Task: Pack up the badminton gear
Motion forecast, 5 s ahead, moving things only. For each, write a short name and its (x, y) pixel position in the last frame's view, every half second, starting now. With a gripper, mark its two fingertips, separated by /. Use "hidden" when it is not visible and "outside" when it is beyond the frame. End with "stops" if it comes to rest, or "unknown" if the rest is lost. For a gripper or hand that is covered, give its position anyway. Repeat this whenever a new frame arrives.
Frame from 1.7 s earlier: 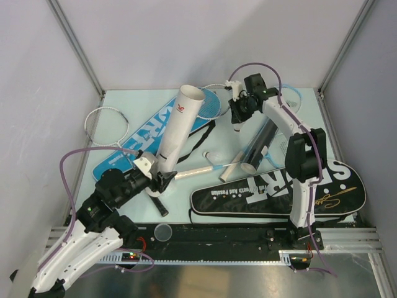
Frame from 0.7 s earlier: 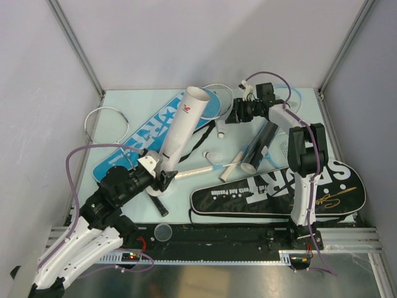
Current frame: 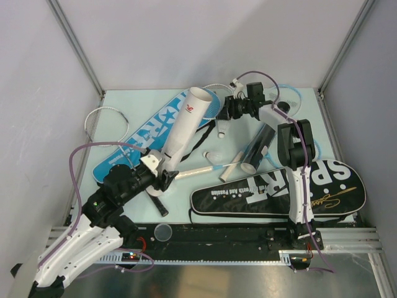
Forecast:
white shuttlecock tube: (180, 139) (181, 139) (182, 140) (186, 144) (189, 147) (192, 151) (193, 154) (176, 139) (159, 130) stops
white shuttlecock: (222, 129) (227, 125) (231, 123) hidden hidden hidden hidden hidden hidden hidden hidden
white shuttlecock: (213, 157) (213, 157) (213, 157) (213, 157) (213, 157) (213, 157) (213, 157) (213, 157) (213, 157) (213, 157) (216, 150)
robot's left gripper: (166, 159)/(178, 170) (166, 159)/(178, 170) (167, 159)/(179, 170) (172, 163)/(182, 176) (173, 164)/(182, 178) (172, 166)/(180, 181) (167, 166)/(176, 181) (156, 157)/(168, 169) (144, 152)/(159, 162) stops
robot's right gripper: (217, 118)/(222, 117) (226, 129)/(226, 129) (232, 111)/(232, 111) (238, 92)/(238, 92) (237, 103)/(237, 103) (212, 128)/(212, 128) (217, 134)/(221, 125) (237, 123)/(245, 119) (220, 143)/(230, 144) (212, 153)/(218, 156) (212, 153)/(212, 153)

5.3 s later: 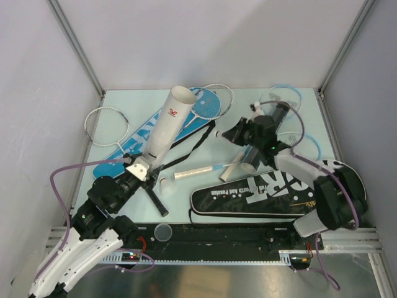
white shuttlecock tube: (164, 132) (176, 140) (186, 148) (190, 154) (193, 161) (193, 162) (171, 144) (144, 122) (119, 118) (116, 123) (126, 126)
white shuttlecock: (224, 135) (238, 126) (250, 119) (237, 131) hidden hidden hidden hidden hidden hidden hidden
robot's left gripper: (148, 152)/(163, 163) (161, 158)/(172, 171) (159, 161)/(169, 175) (158, 162)/(167, 177) (160, 162)/(167, 178) (160, 162)/(166, 178) (151, 156)/(162, 169) (126, 146)/(143, 153) (110, 146)/(129, 151) (116, 150)/(134, 156) (120, 153)/(138, 160)
robot's right gripper: (223, 135)/(223, 135) (248, 108)/(248, 108) (256, 123)/(256, 123) (242, 135)/(242, 135) (229, 153)/(229, 153) (225, 158)/(224, 149) (239, 139)/(246, 124) (198, 151)/(207, 144) (170, 178)/(174, 166) (165, 193)/(165, 181) (164, 182)/(164, 182)

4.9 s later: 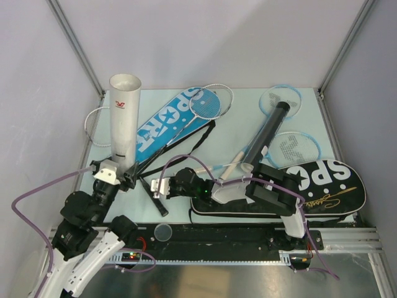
white shuttlecock tube: (125, 125) (138, 131) (176, 143) (192, 151) (193, 151) (193, 150) (194, 150) (191, 143) (188, 135) (167, 125) (140, 114)
white shuttlecock: hidden (181, 153) (258, 110) (260, 116) hidden hidden hidden hidden hidden hidden hidden
robot's left gripper: (120, 153)/(138, 159) (124, 155)/(141, 163) (148, 161)/(160, 173) (156, 161)/(164, 175) (159, 159)/(167, 174) (159, 158)/(167, 173) (158, 159)/(166, 174) (155, 157)/(164, 172) (153, 151)/(163, 164) (142, 140)/(157, 151) (128, 137)/(146, 145)
robot's right gripper: (164, 182)/(164, 182) (181, 147)/(181, 147) (262, 108)/(262, 108) (264, 116)/(264, 116) (240, 128)/(240, 128) (224, 132)/(224, 132) (217, 135)/(218, 135) (227, 126)/(234, 128) (229, 124)/(240, 123) (201, 159)/(213, 142) (174, 197)/(181, 189)

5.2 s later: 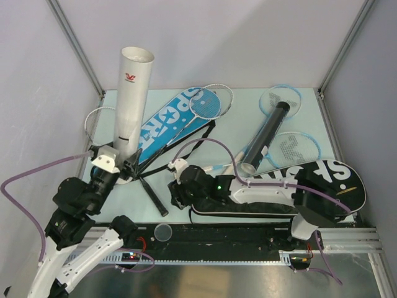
white shuttlecock tube: (131, 110) (125, 116) (130, 122) (128, 125) (137, 131) (157, 142) (181, 155) (185, 160) stops
clear round tube lid: (163, 232) (163, 232) (163, 232) (163, 230) (180, 194) (208, 160) (240, 127) (236, 140) (234, 150) (232, 151) (228, 147)
robot's left gripper: (123, 138)/(141, 146) (118, 145)/(137, 152) (123, 149)/(141, 157) (123, 150)/(140, 158) (125, 153)/(142, 161) (137, 157)/(151, 169) (150, 158)/(160, 173) (152, 157)/(161, 172) (152, 158)/(159, 173) (152, 159)/(159, 174) (150, 161)/(157, 176)
robot's right gripper: (172, 202)/(179, 196) (166, 223)/(174, 217) (166, 227)/(172, 222) (170, 224)/(170, 224) (181, 198)/(181, 198) (227, 140)/(227, 140) (249, 117)/(249, 117) (238, 136)/(238, 136) (236, 146)/(236, 146) (233, 149)/(234, 148) (227, 151)/(231, 148)

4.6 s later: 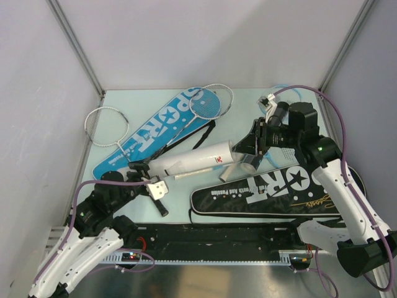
white shuttlecock tube: (185, 162) (184, 160) (183, 157) (194, 140) (212, 115) (223, 120) (227, 128) (223, 126) (220, 124) stops
clear round tube lid: (231, 151) (227, 146) (222, 141) (230, 114) (245, 76) (252, 85) (253, 100) (248, 98) (244, 96) stops
black shuttlecock tube: (265, 138) (265, 138) (265, 138) (265, 138) (265, 138) (262, 135) (256, 132) (246, 129) (237, 125) stops
robot's left gripper: (152, 159)/(159, 174) (149, 161)/(155, 176) (146, 163)/(154, 177) (161, 153)/(170, 168) (192, 129)/(203, 139) (214, 123)/(225, 130) (217, 124)/(232, 133) (202, 107)/(220, 116) (166, 130)/(184, 139) (140, 144)/(157, 149) (154, 143)/(169, 149)
robot's right gripper: (232, 149)/(235, 147) (224, 152)/(229, 149) (219, 142)/(225, 140) (247, 110)/(261, 118) (270, 120)/(286, 133) (258, 135)/(270, 147) (243, 132)/(253, 140) (235, 128)/(247, 135) (240, 127)/(257, 136) (242, 134)/(258, 141) (256, 148)/(269, 163)

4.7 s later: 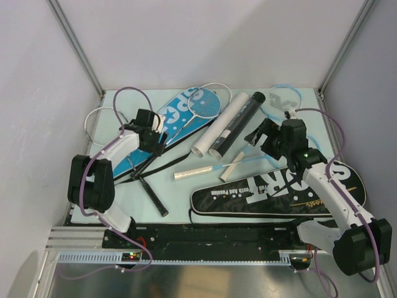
white racket with black grip: (185, 125) (185, 125) (185, 125) (185, 125) (184, 125) (193, 120) (215, 119) (221, 120) (221, 112) (224, 120) (245, 106)
robot's left gripper: (145, 149)/(160, 154) (174, 143)/(188, 153) (154, 144)/(168, 150) (151, 153)/(163, 158) (157, 156)/(159, 156) (168, 143)/(172, 144) (193, 145)/(196, 147) (193, 150)/(196, 152) (192, 147)/(195, 148) (193, 153)/(196, 155) (182, 147)/(199, 161)
robot's right gripper: (246, 138)/(262, 148) (260, 152)/(271, 169) (258, 146)/(269, 161) (258, 148)/(270, 163) (250, 150)/(264, 162) (228, 142)/(238, 151) (210, 132)/(218, 144) (205, 136)/(210, 146) (202, 137)/(206, 147) (198, 138)/(199, 142) (211, 131)/(211, 131)

